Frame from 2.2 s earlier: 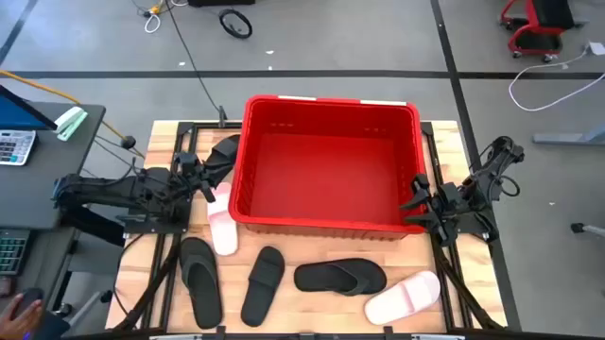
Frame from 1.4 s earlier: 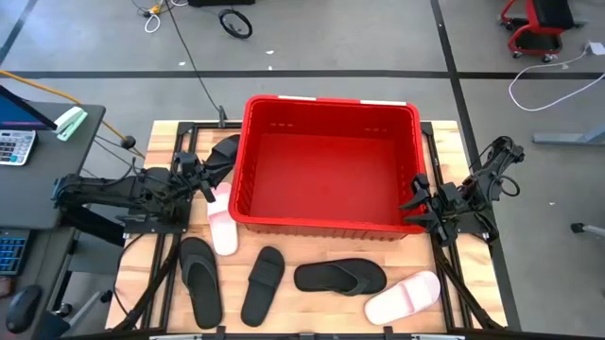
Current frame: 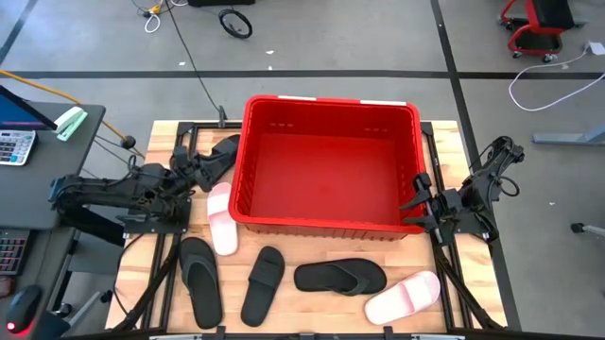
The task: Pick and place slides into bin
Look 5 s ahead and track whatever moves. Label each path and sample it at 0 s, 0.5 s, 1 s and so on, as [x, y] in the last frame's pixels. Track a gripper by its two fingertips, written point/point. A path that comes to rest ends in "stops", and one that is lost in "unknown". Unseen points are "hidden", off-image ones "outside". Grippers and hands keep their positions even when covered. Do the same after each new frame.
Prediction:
robot's left gripper: [231, 155]/[232, 157] [209, 136]/[209, 140] [195, 120]/[200, 126] [198, 128]/[207, 133] [202, 146]/[208, 150] [211, 148]/[216, 152] [223, 146]/[226, 148] [219, 148]/[219, 148] [220, 137]/[224, 143] [217, 134]/[223, 142] [225, 134]/[230, 142]
robot's right gripper: [401, 221]/[398, 210] [410, 214]/[406, 202] [427, 187]/[425, 175] [377, 132]/[383, 119] [348, 119]/[356, 108] [346, 122]/[353, 111] [345, 123]/[353, 112] stops

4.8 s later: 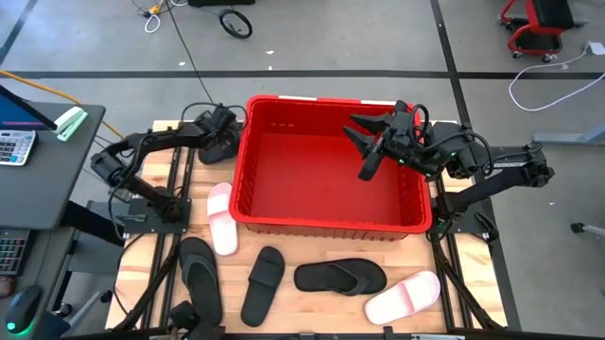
black slide sandal: [222, 146] [221, 152] [207, 125] [233, 106] [289, 135] [300, 148] [296, 137] [295, 138] stops
robot's left gripper: [223, 129]/[229, 136] [222, 138]/[223, 139] [193, 121]/[194, 121] [216, 87]/[216, 87] [286, 129]/[287, 130] [313, 136]/[313, 137] [297, 121]/[297, 122] [297, 123]/[297, 125] [294, 125]/[294, 132] [298, 106]/[298, 116] [265, 123]/[270, 130]
robot's right gripper: [344, 126]/[350, 115] [344, 127]/[350, 116] [343, 130]/[350, 119] [343, 130]/[350, 119] [342, 134]/[349, 123] [342, 140]/[349, 130] [343, 140]/[349, 130] [343, 140]/[349, 130] [342, 142]/[347, 133] [341, 145]/[347, 136] [353, 203]/[351, 191]

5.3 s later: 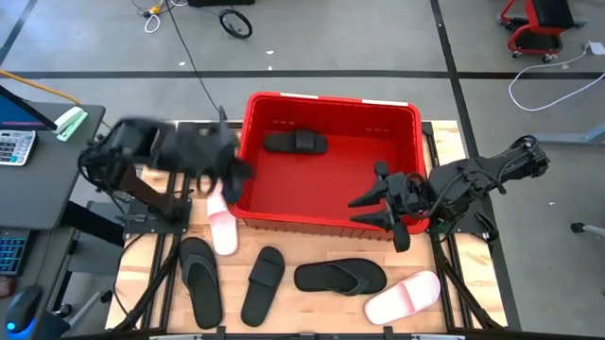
black slide sandal: [263, 286] [263, 286] [263, 286] [266, 282] [270, 277] [272, 276] [272, 275] [272, 274] [271, 273] [271, 272] [279, 281]
robot's left gripper: [255, 175]/[258, 182] [266, 283]/[268, 288] [265, 295]/[268, 308] [263, 281]/[265, 291] [273, 271]/[273, 271] [280, 286]/[280, 287] [280, 276]/[284, 288] [273, 266]/[278, 280] [267, 266]/[272, 282] [267, 254]/[271, 266] [271, 263]/[271, 264]
robot's right gripper: [351, 219]/[349, 207] [352, 221]/[350, 208] [352, 221]/[350, 209] [353, 222]/[351, 211] [353, 223]/[352, 211] [354, 223]/[352, 211] [355, 225]/[353, 213] stops

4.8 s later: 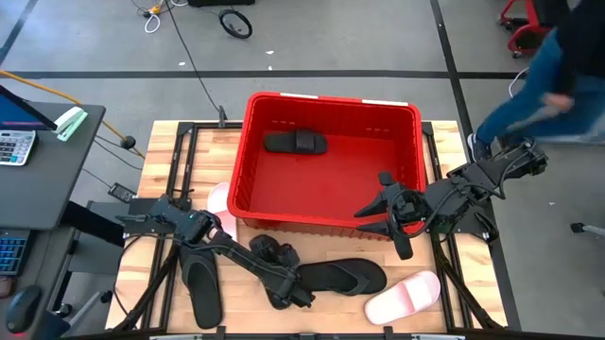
black slide sandal: [270, 272] [292, 295] [301, 265] [310, 235] [316, 211] [308, 214] [305, 218] [304, 221] [305, 221] [306, 221] [310, 212]
robot's left gripper: [263, 254]/[267, 261] [286, 275]/[287, 276] [298, 259]/[298, 260] [323, 195]/[323, 196] [338, 184]/[338, 185] [330, 196]/[330, 197] [330, 197]/[329, 198] [329, 202]/[328, 203] [330, 199]/[330, 200] [331, 197]/[330, 198] [333, 193]/[331, 200]
robot's right gripper: [357, 228]/[355, 216] [357, 228]/[355, 216] [359, 233]/[356, 221] [365, 223]/[361, 209] [368, 192]/[367, 178] [366, 192]/[365, 178] [357, 207]/[354, 189] [357, 202]/[355, 184] [356, 213]/[352, 195] [354, 211]/[351, 198] [353, 207]/[352, 204]

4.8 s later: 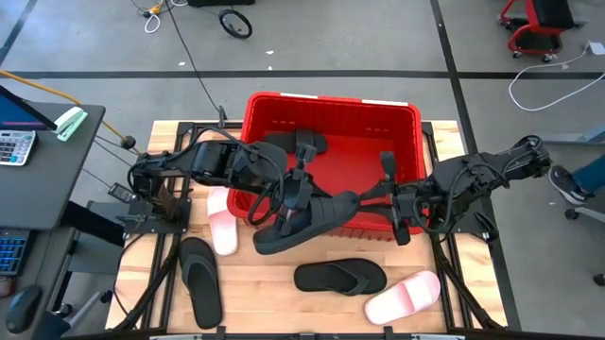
black slide sandal: [306, 221] [317, 199] [327, 176] [324, 164] [312, 159] [302, 156] [291, 154] [288, 154] [288, 162] stops
robot's left gripper: [332, 195]/[331, 198] [334, 188]/[330, 206] [326, 169]/[325, 188] [316, 151]/[318, 169] [314, 133]/[319, 150] [313, 135]/[317, 151] stops
robot's right gripper: [353, 208]/[352, 202] [352, 202]/[352, 199] [359, 187]/[359, 184] [369, 164]/[370, 162] [339, 170]/[339, 168] [321, 169]/[320, 167] [318, 160]/[317, 158] [316, 170]/[314, 163] [328, 183]/[325, 171] [318, 190]/[317, 188] [314, 187]/[314, 186]

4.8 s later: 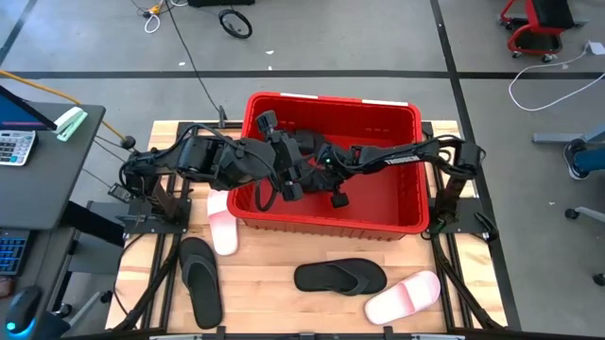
robot's left gripper: [309, 138]/[315, 153] [309, 138]/[314, 153] [306, 140]/[311, 155] [292, 141]/[298, 155] [239, 160]/[245, 169] [249, 246]/[255, 258] [253, 292]/[262, 303] [256, 297]/[267, 304] [280, 324]/[290, 331] [341, 287]/[348, 297] [347, 288]/[353, 299]
robot's right gripper: [316, 190]/[316, 189] [314, 169]/[314, 169] [317, 145]/[317, 144] [351, 143]/[351, 143] [377, 194]/[377, 194] [377, 218]/[377, 218] [375, 223]/[375, 223] [365, 266]/[360, 260] [391, 313]/[381, 305] [404, 332]/[395, 324] [407, 332]/[398, 324]

